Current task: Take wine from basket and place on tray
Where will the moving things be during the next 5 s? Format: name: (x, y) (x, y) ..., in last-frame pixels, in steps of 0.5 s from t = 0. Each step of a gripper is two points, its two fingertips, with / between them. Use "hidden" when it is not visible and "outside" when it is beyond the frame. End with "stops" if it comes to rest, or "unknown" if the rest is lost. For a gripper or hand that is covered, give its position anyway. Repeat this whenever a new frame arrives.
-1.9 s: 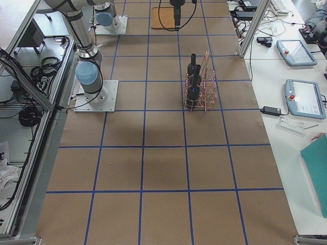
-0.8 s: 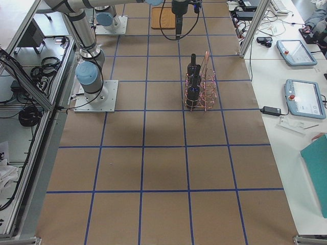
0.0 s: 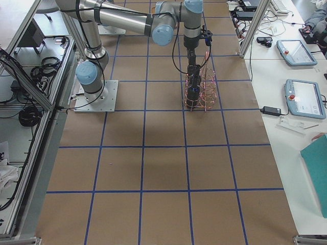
dark wine bottle: (194, 83) (194, 83) (194, 83) (194, 82) (194, 79) (194, 75) (185, 63) (174, 47) (165, 35) stops
robot's right gripper: (189, 58)/(191, 68) (193, 64)/(195, 74) (196, 67)/(197, 77) (197, 69)/(197, 77) (197, 70)/(198, 76) (195, 69)/(195, 73) (187, 46)/(187, 50) (169, 24)/(169, 27) (166, 19)/(165, 22) (166, 22)/(165, 25) (166, 23)/(165, 26)

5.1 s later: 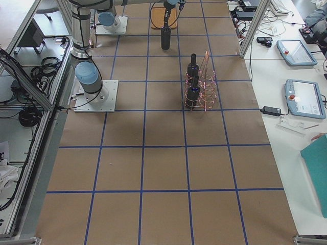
robot's left gripper: outside outside outside outside outside/(165, 5) (166, 10)/(164, 16) (167, 17)/(165, 24) (168, 21)/(166, 27) (168, 23)/(166, 27) stops
robot's right gripper: (166, 23)/(165, 26) (167, 20)/(165, 26) (176, 18)/(175, 27) (177, 23)/(178, 32) (172, 26)/(173, 35) (174, 28)/(175, 38) stops

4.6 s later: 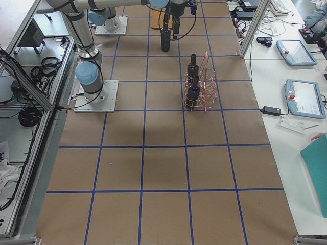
dark wine bottle: (166, 37) (167, 34) (168, 29) (168, 19) (169, 9) (168, 5) (166, 6) (165, 7) stops
robot's left gripper: (168, 23)/(166, 27) (167, 24)/(167, 26) (171, 15)/(170, 18) (175, 0)/(174, 2) outside outside outside outside outside outside outside

